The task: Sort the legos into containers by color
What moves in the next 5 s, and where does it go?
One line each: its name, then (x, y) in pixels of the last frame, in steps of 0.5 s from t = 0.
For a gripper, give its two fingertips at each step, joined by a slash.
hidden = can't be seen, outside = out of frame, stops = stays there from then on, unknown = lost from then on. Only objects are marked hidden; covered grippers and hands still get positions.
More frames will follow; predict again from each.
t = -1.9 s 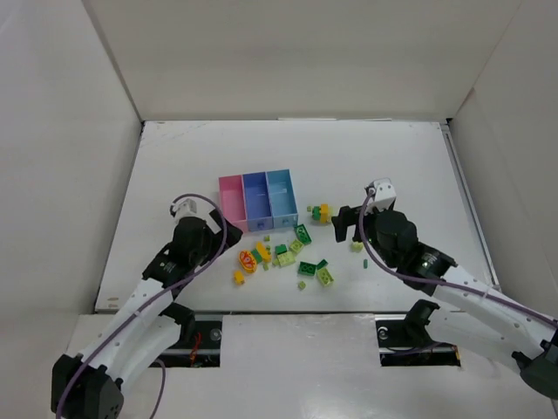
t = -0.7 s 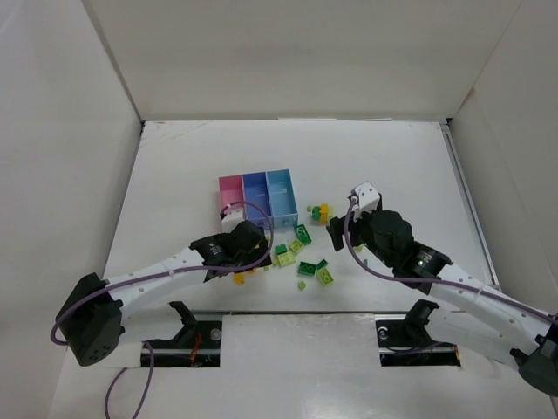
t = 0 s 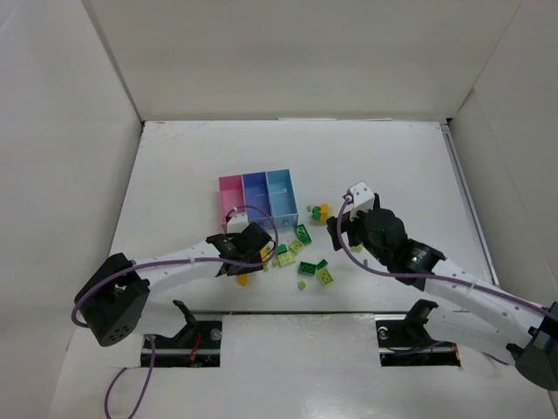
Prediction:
orange patterned oval lego: hidden hidden hidden (289, 223) (292, 222) (287, 214) hidden hidden (234, 202) hidden hidden
dark green square lego: hidden hidden hidden (298, 227) (302, 226) (313, 216) (323, 209) (320, 211) (320, 211) (315, 218) hidden
yellow curved lego: (264, 253) (267, 255) (284, 243) (302, 232) (312, 226) (322, 216) (333, 210) (330, 211) (330, 211) (325, 216) (320, 222)
robot's left gripper: (241, 267)/(254, 265) (244, 264)/(255, 263) (271, 251)/(282, 254) (281, 237)/(292, 241) (290, 231)/(301, 234) (283, 225)/(295, 227) (240, 203)/(251, 200) (235, 194)/(245, 190) (230, 200)/(246, 195) (229, 198)/(258, 190) (302, 216)/(319, 235)
robot's right gripper: (328, 226)/(355, 211) (327, 227)/(354, 211) (312, 220)/(336, 201) (302, 230)/(319, 215) (305, 228)/(315, 219) (315, 217)/(321, 212) (329, 208)/(334, 204) (325, 210)/(331, 206) (326, 209)/(332, 205) (323, 215)/(328, 210) (315, 227)/(315, 219)

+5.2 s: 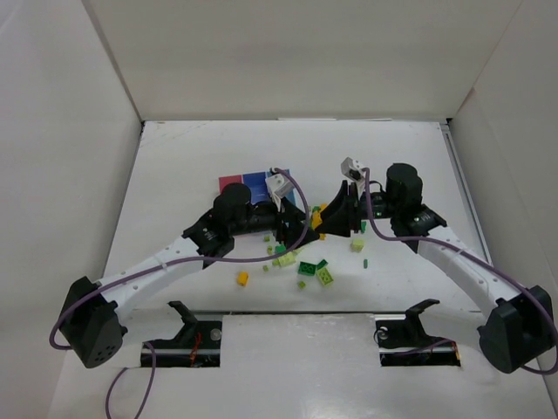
dark green square lego: hidden (304, 230) (295, 223) hidden hidden hidden (261, 196) (261, 196) hidden (261, 196) (261, 196)
yellow curved lego: (318, 224) (321, 223) (328, 211) (332, 210) (336, 211) (336, 211) (323, 207) (285, 197) (241, 196) (234, 202) (232, 213)
robot's left gripper: (308, 217)/(319, 234) (307, 227)/(310, 234) (278, 204)/(287, 206) (254, 192)/(262, 190) (251, 188)/(259, 185) (248, 184)/(266, 178) (236, 175)/(265, 165) (214, 215)/(243, 201) (196, 230)/(221, 207) (195, 232)/(218, 208) (211, 218)/(240, 203)
robot's right gripper: (314, 229)/(314, 220) (317, 227)/(317, 218) (325, 212)/(327, 204) (330, 210)/(335, 205) (331, 212)/(337, 207) (332, 213)/(338, 208) (323, 208)/(329, 202) (280, 193)/(285, 187) (233, 201)/(238, 194) (229, 203)/(240, 189) (266, 183)/(280, 166)

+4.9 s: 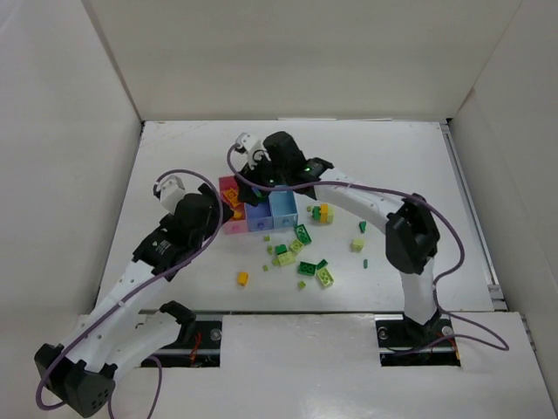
yellow rounded lego: (324, 212) (324, 212) (324, 212) (324, 212) (324, 211) (318, 212) (306, 224) (300, 231) (302, 233) (299, 227) (297, 226)
lime green square lego: (330, 214) (330, 214) (330, 214) (330, 214) (330, 213) (326, 213) (319, 227) (313, 233) (316, 236) (314, 228) (313, 223)
robot's left gripper: (201, 226)/(227, 206) (285, 198)/(310, 216) (316, 192)/(327, 217) (319, 204)/(327, 224) (323, 210)/(326, 218) (315, 192)/(317, 201) (311, 221)/(311, 231) (305, 228)/(305, 238) (306, 229)/(306, 240) (303, 223)/(304, 234) (303, 222)/(304, 233)
robot's right gripper: (239, 197)/(252, 180) (335, 173)/(355, 160) (362, 178)/(385, 168) (376, 181)/(402, 173) (379, 182)/(405, 175) (361, 200)/(380, 184) (327, 229)/(332, 197) (310, 232)/(314, 202) (312, 236)/(316, 205) (319, 232)/(325, 203) (308, 233)/(310, 216)

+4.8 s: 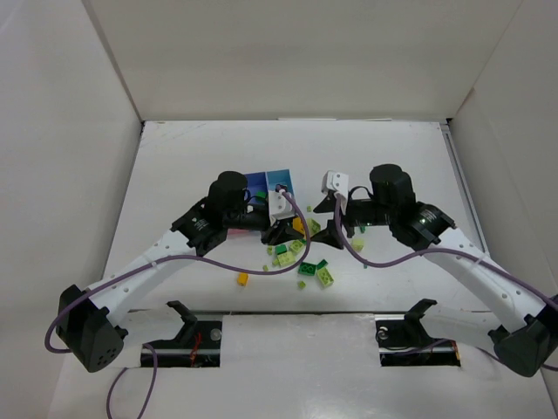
yellow rounded lego: (299, 226) (295, 225) (280, 222) (256, 197) (255, 194) (256, 195) (256, 187) (269, 204) (275, 211) (274, 208) (275, 205)
lime green square lego: (313, 227) (314, 217) (317, 187) (281, 175) hidden (283, 202) (280, 206) (280, 207) hidden hidden hidden
robot's left gripper: (303, 223)/(304, 234) (301, 221)/(302, 232) (280, 219)/(283, 228) (253, 192)/(261, 198) (252, 191)/(259, 197) (253, 192)/(260, 198) (251, 183)/(259, 188) (273, 207)/(277, 215) (277, 209)/(280, 217) (276, 206)/(279, 215) (276, 202)/(283, 224)
robot's right gripper: (309, 237)/(312, 212) (306, 231)/(307, 219) (315, 194)/(319, 184) (279, 178)/(285, 171) (276, 177)/(283, 170) (273, 181)/(285, 169) (281, 179)/(288, 162) (291, 220)/(284, 200) (283, 219)/(280, 202) (278, 217)/(276, 208) (280, 211)/(278, 202)

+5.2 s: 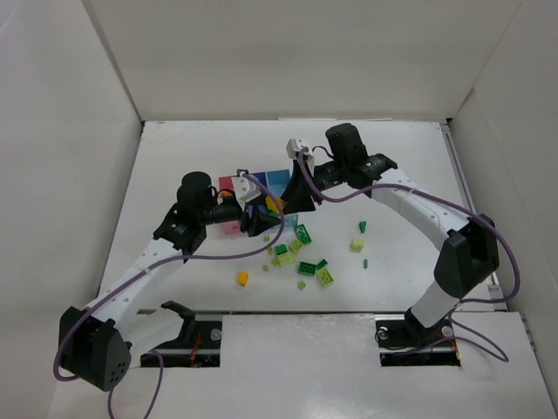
small green lego: (270, 211) hidden (269, 207) hidden (256, 209) (255, 212) (255, 212) (255, 212) (255, 212) hidden (255, 212)
yellow rounded lego: (276, 203) (277, 203) (317, 158) (321, 161) (311, 166) (264, 185) (231, 190) (227, 195) (238, 211) stops
robot's left gripper: (276, 202)/(282, 219) (277, 203)/(281, 213) (270, 200)/(275, 206) (257, 185)/(265, 185) (248, 187)/(271, 187) (171, 190)/(194, 163) (172, 217)/(195, 190) (179, 219)/(203, 194) (199, 216)/(227, 200) (264, 244)/(295, 249) (272, 245)/(294, 251)
robot's right gripper: (281, 210)/(279, 202) (283, 209)/(281, 200) (319, 166)/(322, 158) (324, 168)/(328, 161) (323, 168)/(327, 161) (257, 198)/(261, 190) (235, 200)/(241, 194) (225, 198)/(233, 189) (258, 200)/(270, 188) (341, 200)/(369, 190) (359, 205)/(388, 199)

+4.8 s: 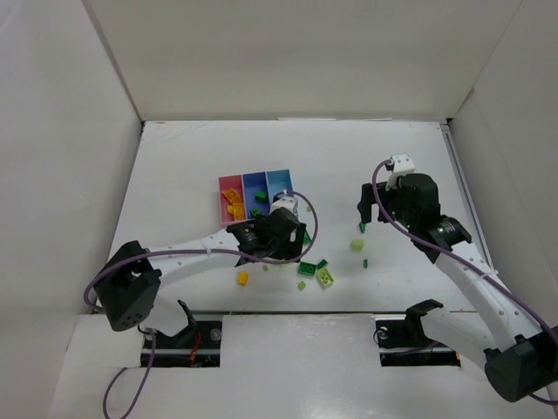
robot's left gripper: (272, 246)/(297, 252) (274, 245)/(288, 248) (275, 246)/(285, 248) (278, 213)/(288, 213) (248, 195)/(258, 194) (239, 192)/(267, 189) (226, 198)/(258, 189) (221, 209)/(252, 199) (219, 213)/(250, 202) stops
robot's right gripper: (359, 205)/(388, 198) (361, 205)/(390, 199) (365, 206)/(394, 201) (369, 204)/(398, 199) (365, 206)/(393, 200) (344, 218)/(368, 204) (308, 230)/(332, 218) (295, 231)/(317, 220) (299, 232)/(313, 226) (309, 231)/(318, 228) (277, 191)/(286, 186)

